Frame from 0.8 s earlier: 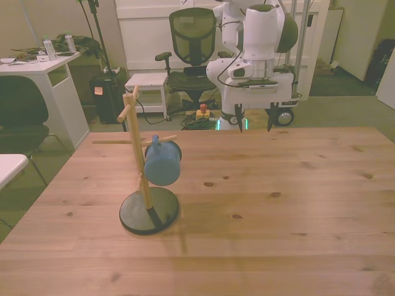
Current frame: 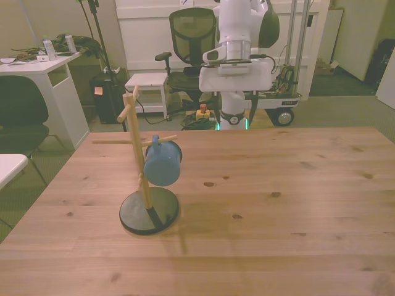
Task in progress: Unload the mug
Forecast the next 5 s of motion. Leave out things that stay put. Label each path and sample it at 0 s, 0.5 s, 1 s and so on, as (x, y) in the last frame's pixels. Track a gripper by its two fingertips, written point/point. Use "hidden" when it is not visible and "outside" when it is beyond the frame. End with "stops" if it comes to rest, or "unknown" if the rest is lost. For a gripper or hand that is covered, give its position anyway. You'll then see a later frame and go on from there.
blue enamel mug: (163, 162) (163, 162) (163, 162) (163, 162) (163, 162) (163, 162) (163, 162) (163, 162) (164, 163) (167, 160) (171, 154)
gripper: (222, 124)/(249, 123) (197, 131)/(226, 132) (179, 141)/(208, 143) (162, 150)/(191, 154) (165, 158)/(195, 162) (163, 164)/(192, 168) (163, 166)/(191, 170) (165, 167)/(190, 171) (174, 167)/(188, 169) (185, 166)/(186, 166) (189, 161)/(189, 161)

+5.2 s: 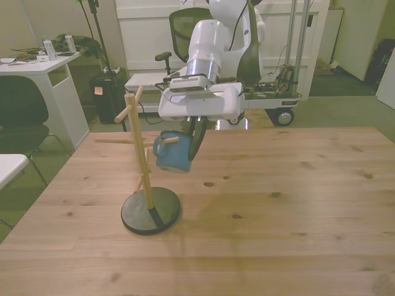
blue enamel mug: (173, 151) (184, 144) (197, 143) (239, 148) (257, 161) (274, 174) (285, 184) (282, 187) (278, 188) (275, 188) (272, 188)
gripper: (192, 156)/(192, 156) (202, 149)/(202, 149) (216, 147)/(216, 147) (264, 151)/(264, 151) (280, 154)/(280, 154) (294, 181)/(294, 181) (303, 184)/(303, 184) (299, 188)/(299, 188) (294, 190)/(294, 190) (293, 190)/(293, 190) (281, 184)/(290, 185)

